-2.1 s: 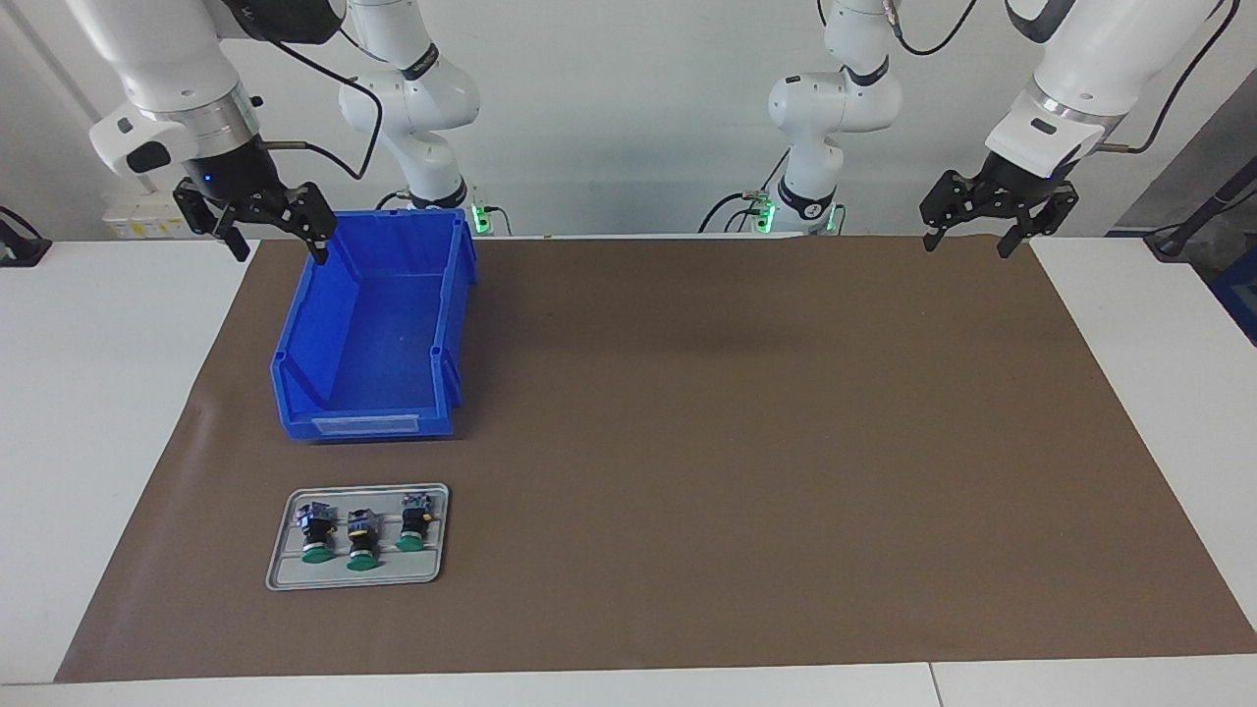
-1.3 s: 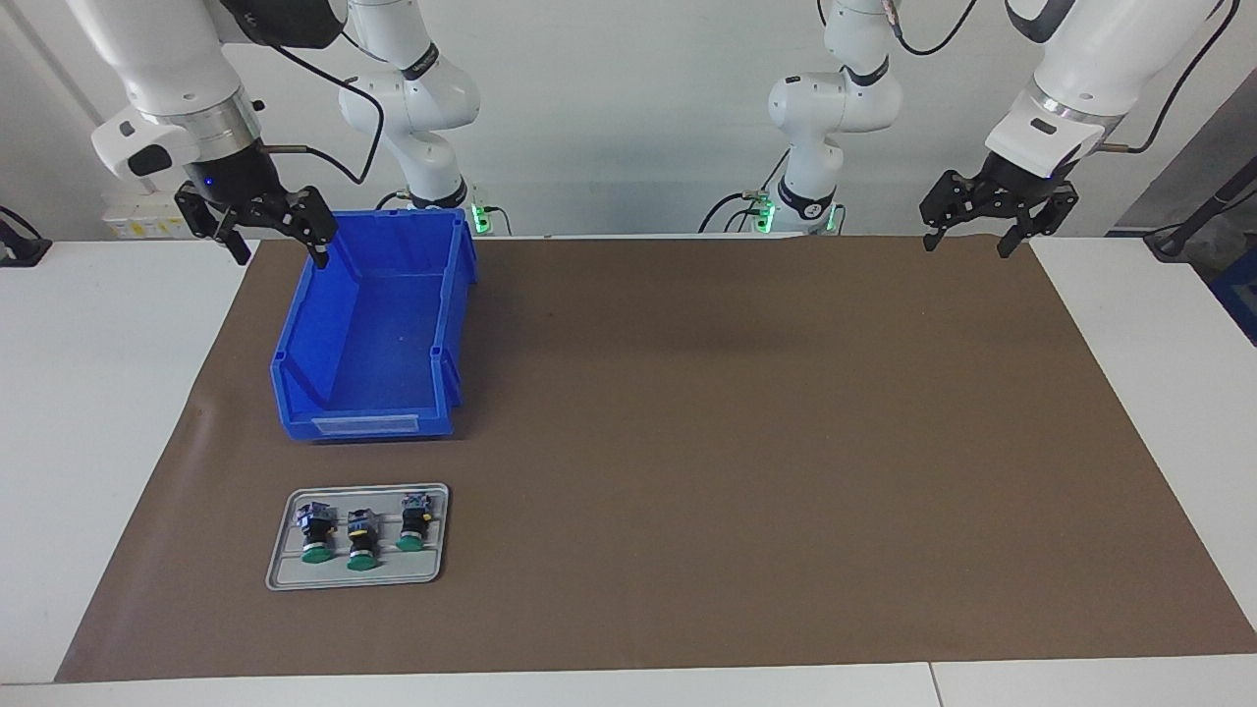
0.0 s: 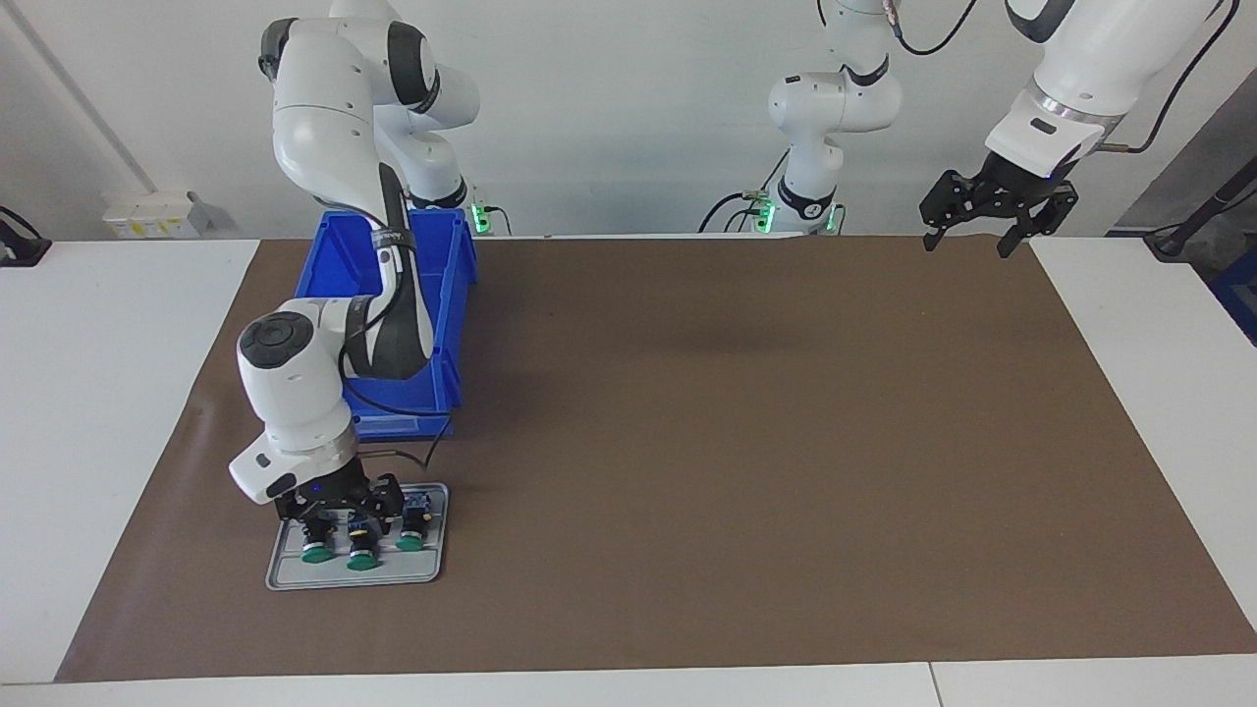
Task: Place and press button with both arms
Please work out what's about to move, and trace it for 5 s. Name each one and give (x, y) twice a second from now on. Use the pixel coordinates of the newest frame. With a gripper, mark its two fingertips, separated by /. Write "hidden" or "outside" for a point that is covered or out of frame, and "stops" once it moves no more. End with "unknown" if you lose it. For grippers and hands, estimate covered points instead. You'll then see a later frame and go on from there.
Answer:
green push button: (361, 540) (361, 540) (353, 539) (338, 538) (416, 502) (525, 454) (634, 406) (654, 399) stops
robot's left gripper: (934, 245)/(1003, 250) (934, 245)/(1003, 250) (934, 245)/(1003, 250) (934, 245)/(1003, 250) (934, 245)/(1003, 250) (934, 245)/(1003, 250) (934, 245)/(1003, 250) (934, 245)/(1003, 250) (933, 245)/(1003, 250) (930, 246)/(999, 255) (880, 242)/(941, 269)
robot's right gripper: (317, 532)/(383, 530) (327, 531)/(388, 526) (348, 532)/(370, 531) (340, 514)/(361, 521) (480, 466)/(489, 483) (619, 405)/(617, 421) (664, 397)/(662, 411) (666, 399)/(665, 412) (653, 380)/(659, 415) (533, 344)/(556, 387) (331, 330)/(382, 359)

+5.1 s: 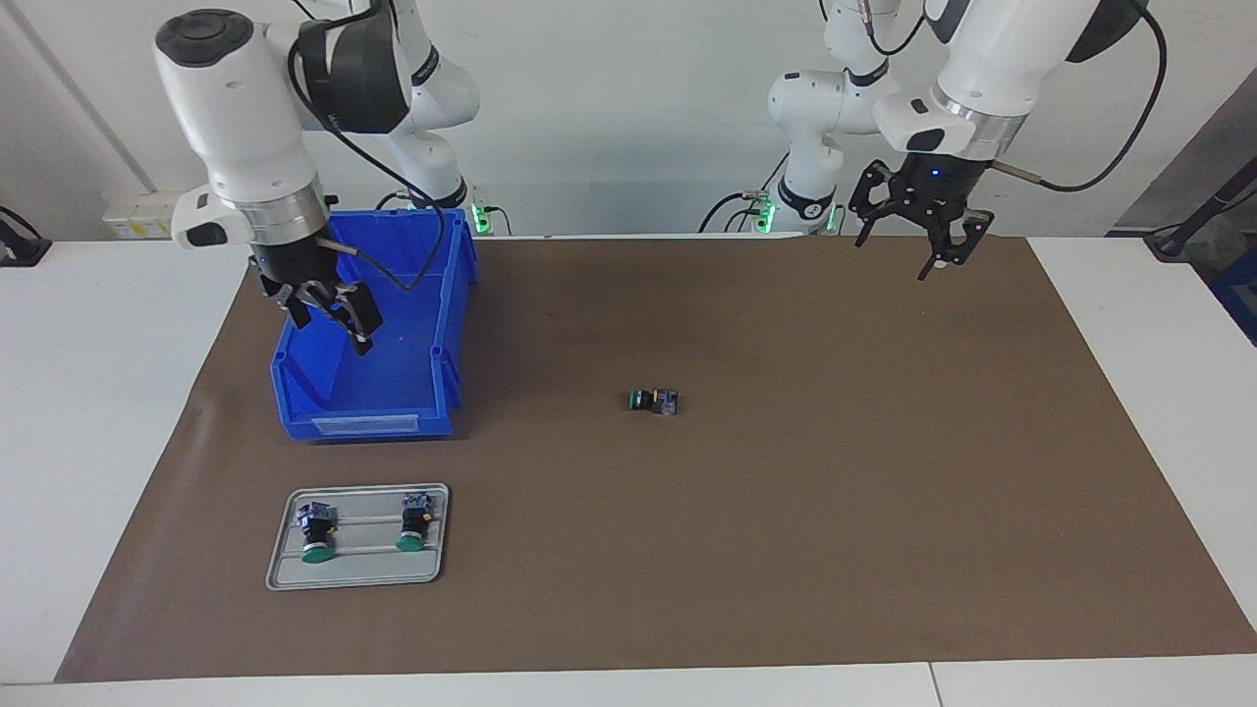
green push button: (654, 401) (654, 401) (654, 401) (654, 401) (654, 401) (654, 401) (654, 401) (654, 401) (659, 403) (679, 405) (742, 403)
robot's left gripper: (867, 243)/(926, 273) (818, 260)/(854, 300) (755, 302)/(774, 343) (704, 338)/(718, 375) (653, 351)/(665, 387) (631, 367)/(644, 400) (626, 376)/(639, 409) (628, 384)/(640, 416) (631, 394)/(640, 415) (657, 403)/(666, 420) (720, 396)/(733, 415)
robot's right gripper: (307, 325)/(364, 350) (225, 267)/(295, 276) (243, 267)/(315, 272) (244, 261)/(316, 266) stops

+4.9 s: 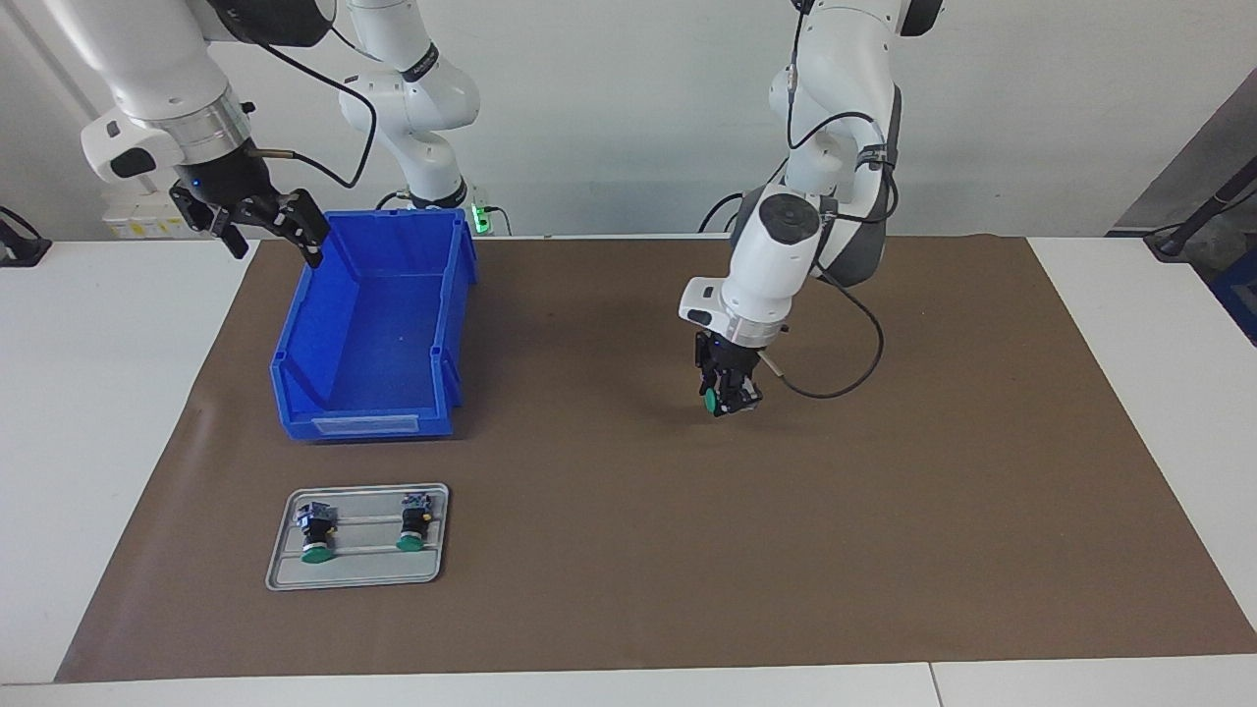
green push button: (729, 401) (776, 410) (779, 410) (753, 405) (730, 396) (737, 394) (749, 399) stops
robot's left gripper: (705, 396)/(718, 414) (752, 403)/(766, 423) (764, 404)/(779, 425) (732, 395)/(745, 415) (712, 382)/(723, 402) (728, 385)/(740, 403) (743, 390)/(757, 409) (749, 379)/(780, 422) (781, 366)/(814, 407) (797, 351)/(833, 395) (781, 327)/(826, 364)

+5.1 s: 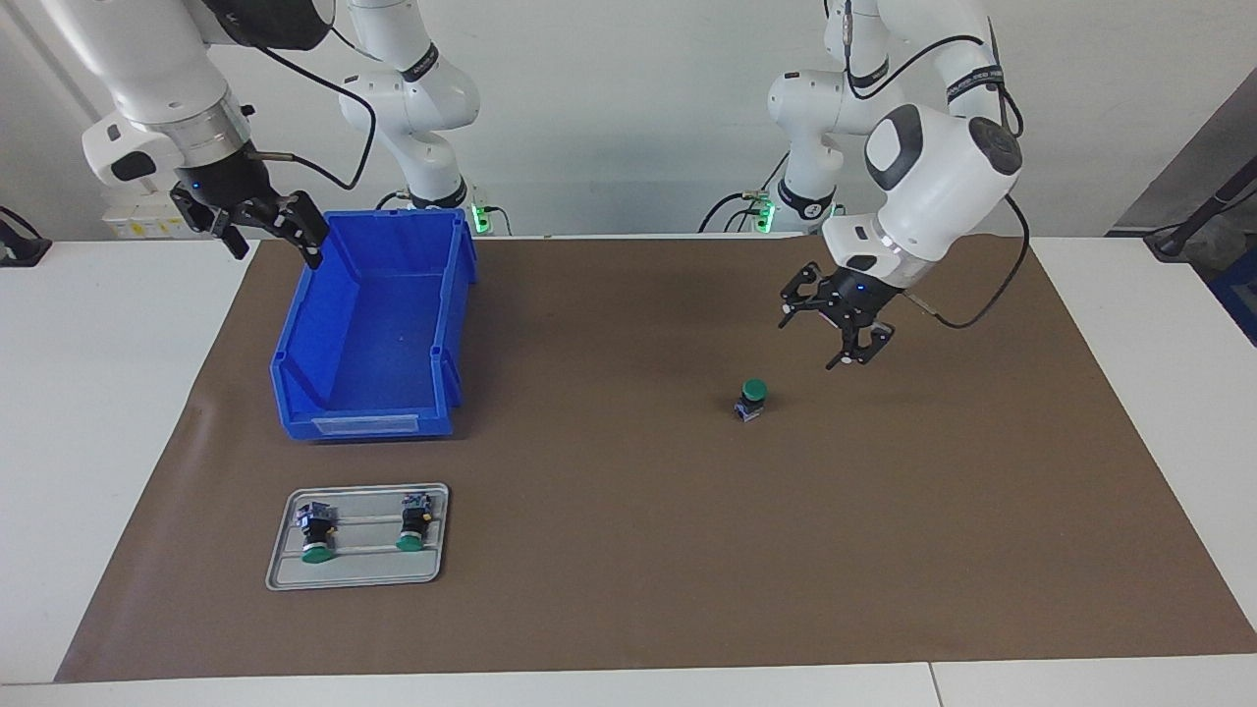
robot's left gripper: (768, 331)/(807, 360) (748, 350)/(748, 351) (745, 370)/(746, 370) (743, 382)/(744, 382) (763, 377)/(763, 377) (829, 372)/(852, 377) (917, 343)/(980, 347) (964, 274)/(1033, 277) (965, 243)/(1034, 246) stops

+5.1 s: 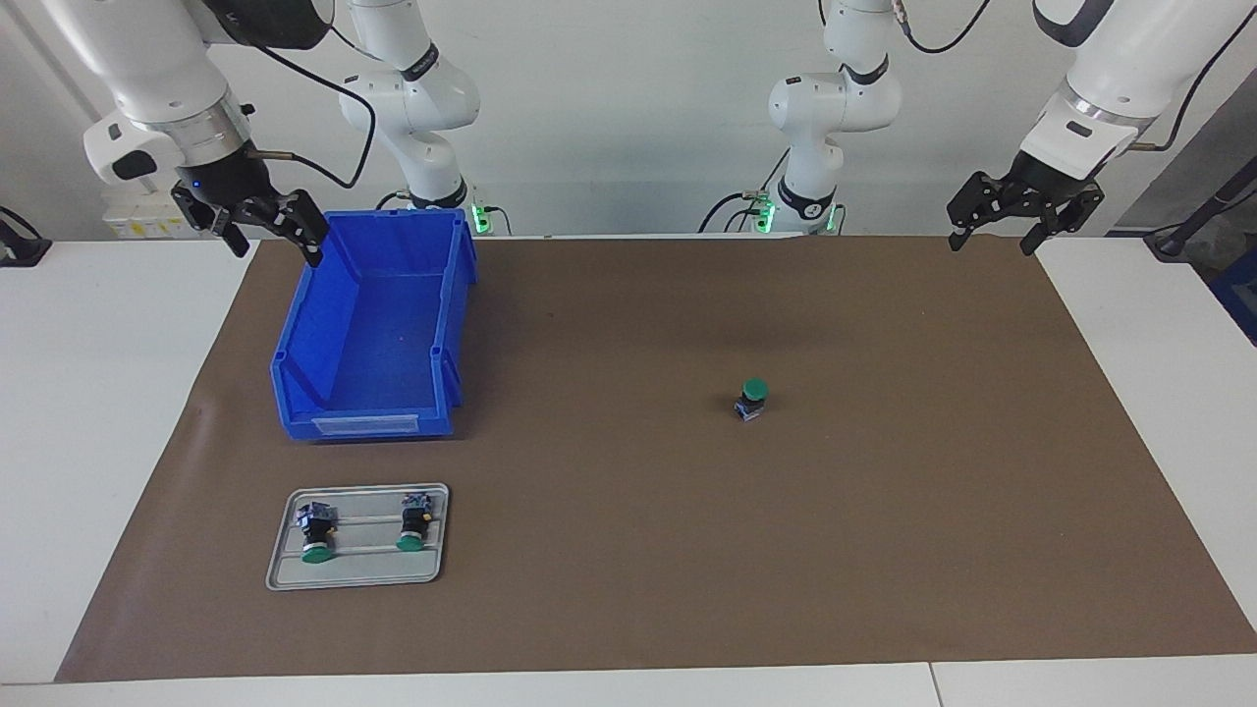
green push button: (750, 401) (750, 401) (750, 401) (750, 401) (750, 401) (750, 401) (750, 398) (745, 397) (651, 391) (436, 346) (365, 339)
robot's right gripper: (246, 252)/(314, 261) (327, 279)/(396, 288) (584, 360)/(647, 359) (714, 401)/(769, 388) (733, 403)/(784, 386) (731, 408)/(780, 391) (746, 412)/(766, 405) (745, 408)/(760, 403) (636, 410)/(657, 406) (399, 357)/(422, 355) (340, 351)/(360, 350)

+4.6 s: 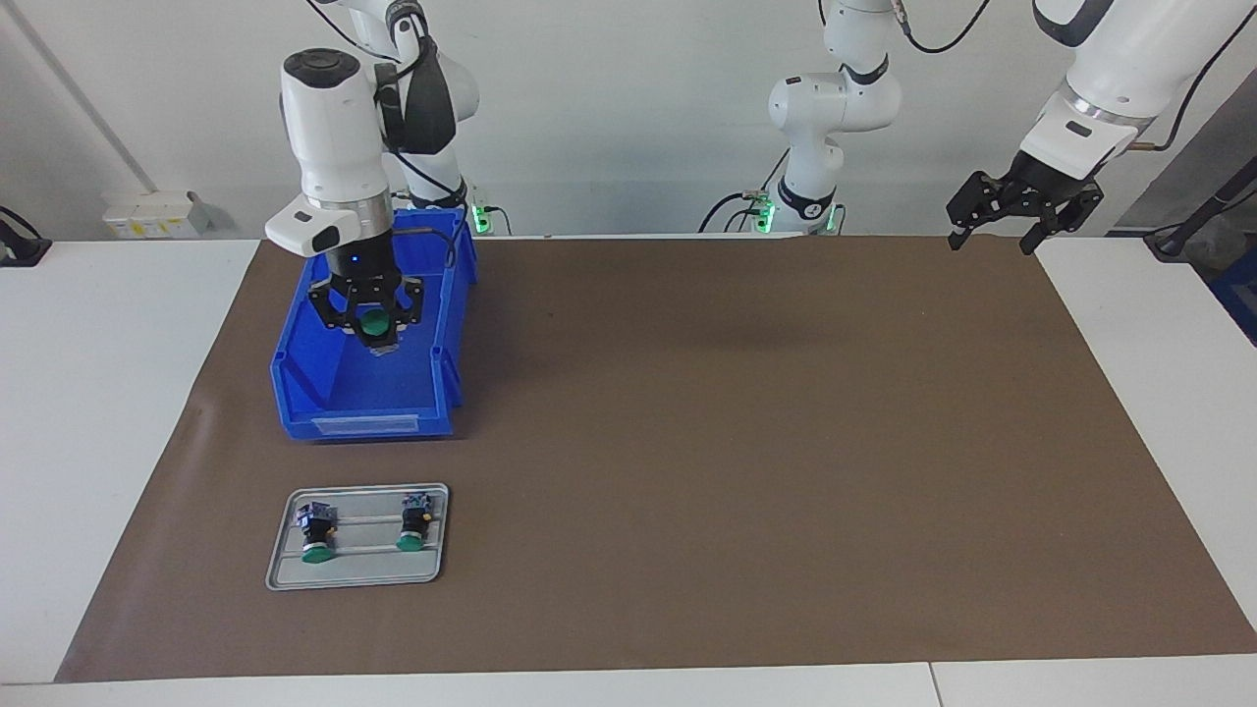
green push button: (379, 332) (359, 342) (367, 350) (381, 358) stops
robot's right gripper: (369, 347)/(392, 345) (345, 354)/(365, 352) (362, 363)/(381, 363) (354, 368)/(394, 366) (313, 343)/(372, 343) (256, 283)/(323, 287) (223, 249)/(294, 256) (231, 255)/(305, 257) (227, 254)/(301, 257) (236, 254)/(310, 256) (245, 254)/(319, 257)

